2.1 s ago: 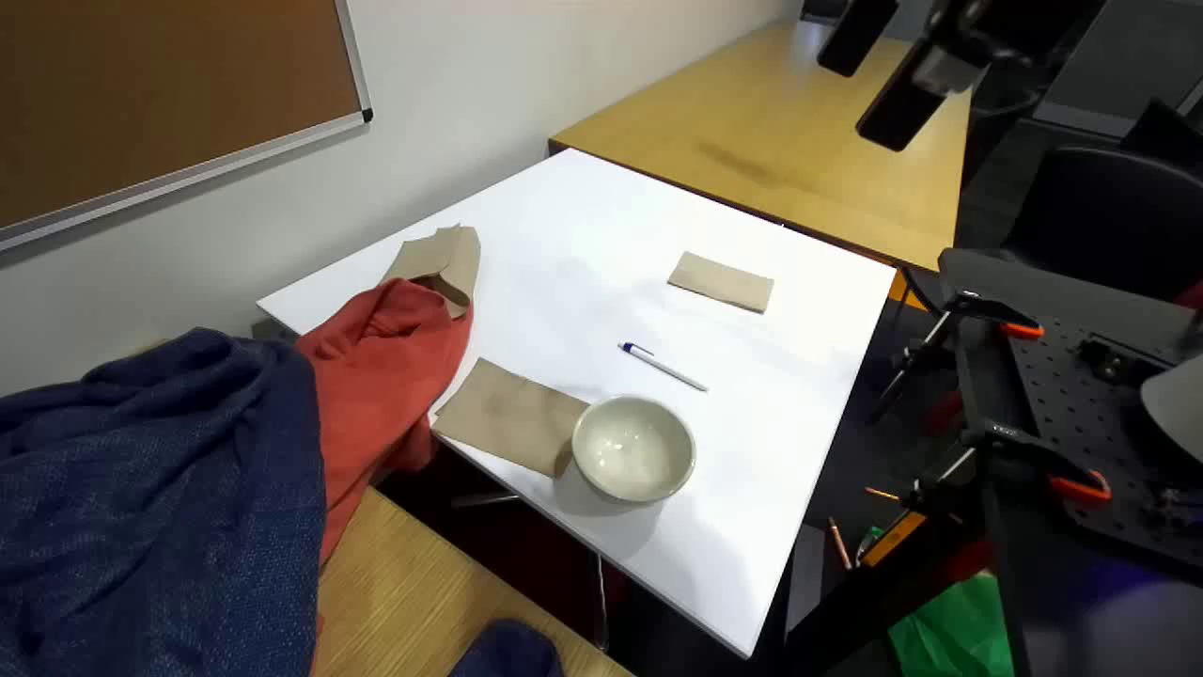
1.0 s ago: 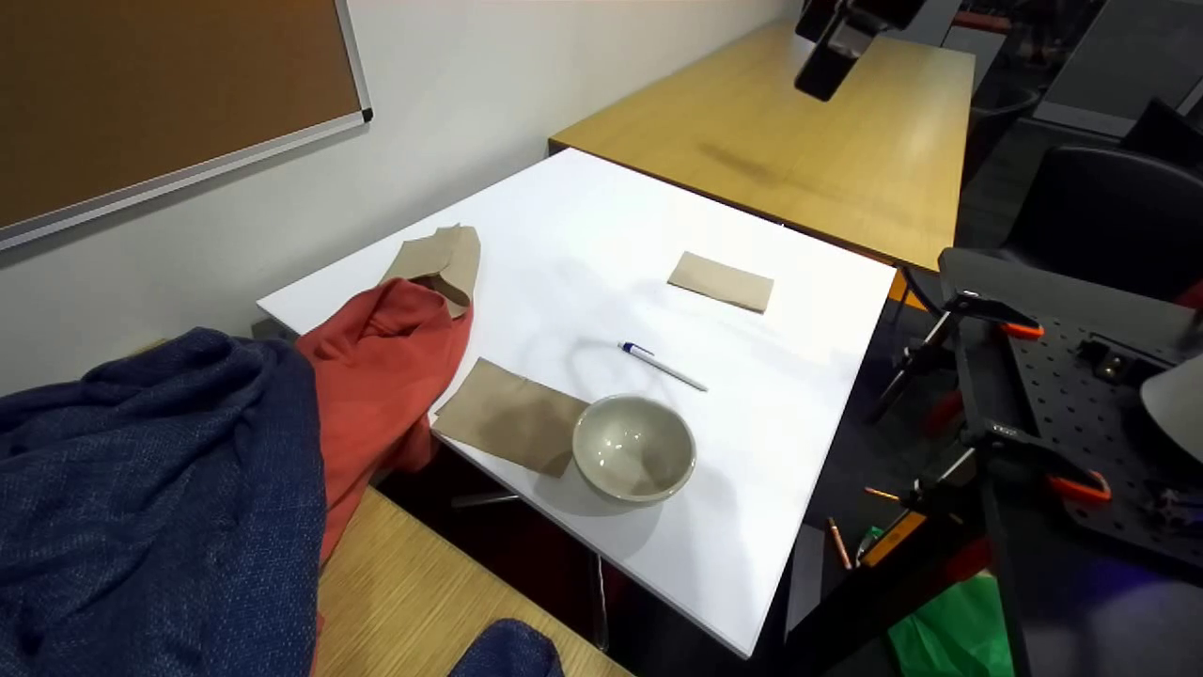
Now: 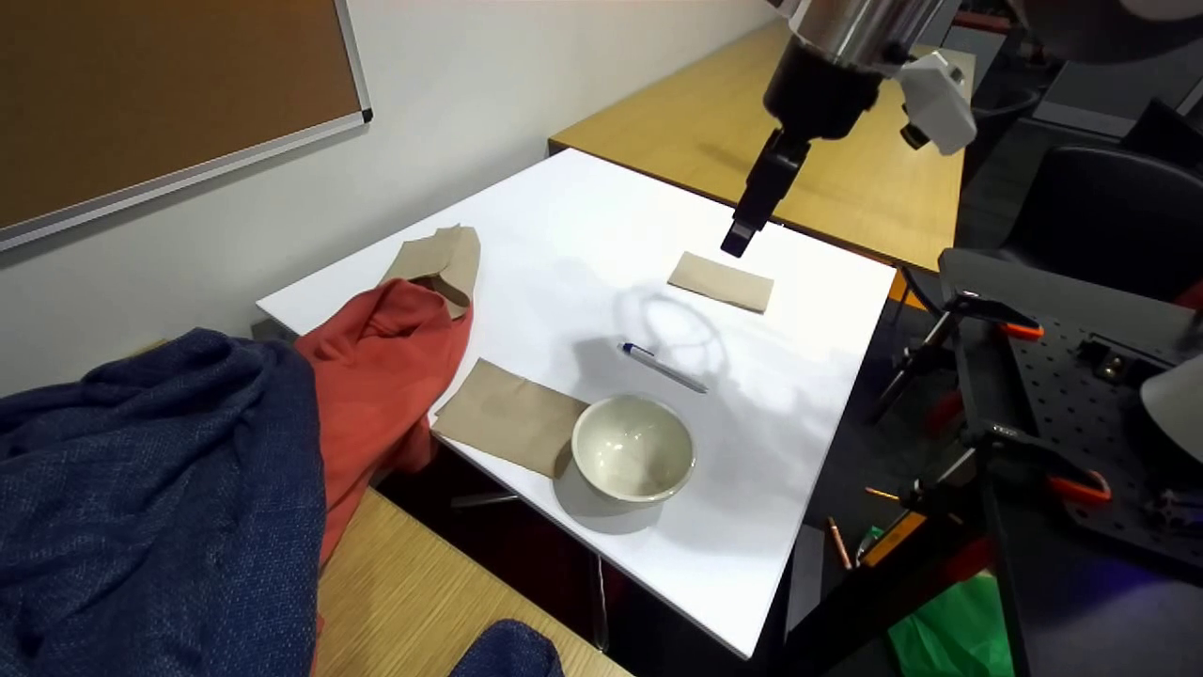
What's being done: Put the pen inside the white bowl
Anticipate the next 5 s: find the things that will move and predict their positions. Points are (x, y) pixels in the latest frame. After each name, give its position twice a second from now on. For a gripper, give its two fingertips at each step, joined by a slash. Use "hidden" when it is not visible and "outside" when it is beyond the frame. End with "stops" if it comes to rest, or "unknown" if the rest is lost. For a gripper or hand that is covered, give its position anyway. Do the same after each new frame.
gripper: (750, 208)/(731, 248) (747, 265)/(728, 306) (745, 268)/(725, 310) (738, 278)/(715, 317) (724, 300)/(701, 339) (709, 316)/(686, 356) (691, 323)/(665, 363) (682, 331)/(656, 370) (675, 344)/(654, 375) (659, 359)/(653, 367) (656, 362)/(653, 368)

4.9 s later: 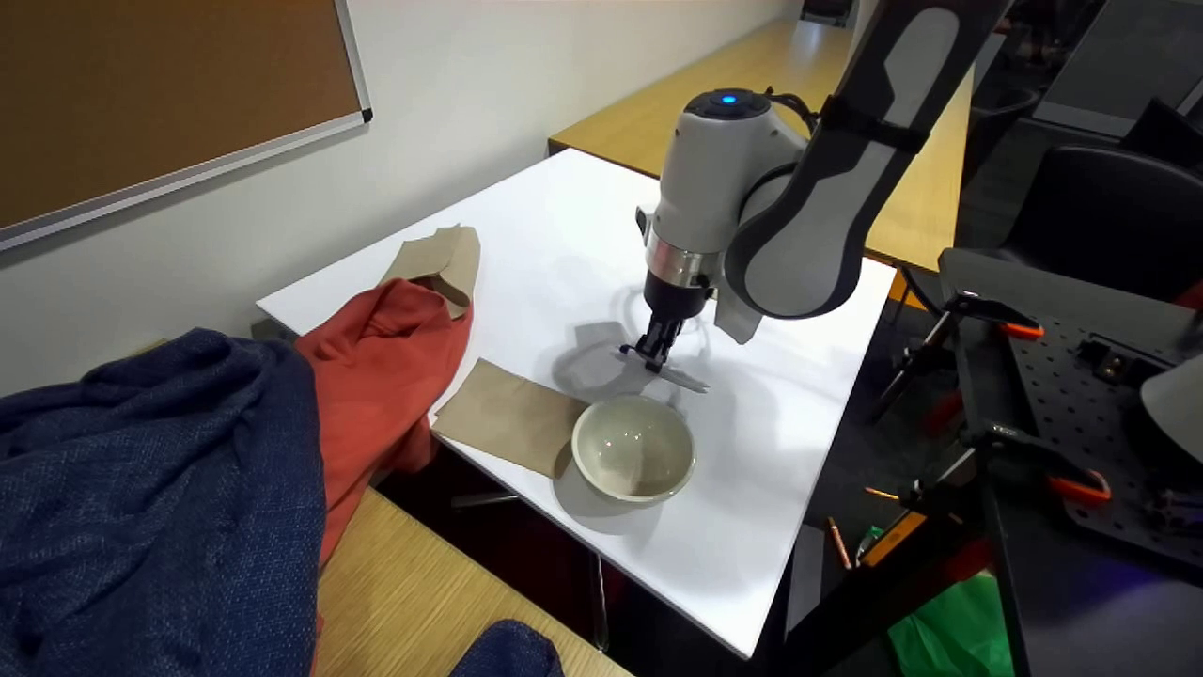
white pen with blue cap: (664, 369) (665, 359) (667, 350) (648, 382) (628, 394) (610, 396) (598, 397) (598, 403) (607, 459) (613, 470) (613, 470)
gripper: (657, 361)/(653, 367) (658, 353)/(655, 360) (659, 345)/(657, 354) (639, 379)/(640, 389) (629, 397)/(632, 407) (603, 392)/(607, 402) (585, 391)/(588, 400) (588, 401)/(590, 411) (591, 403)/(599, 428) (577, 364)/(596, 428) (562, 310)/(580, 382)

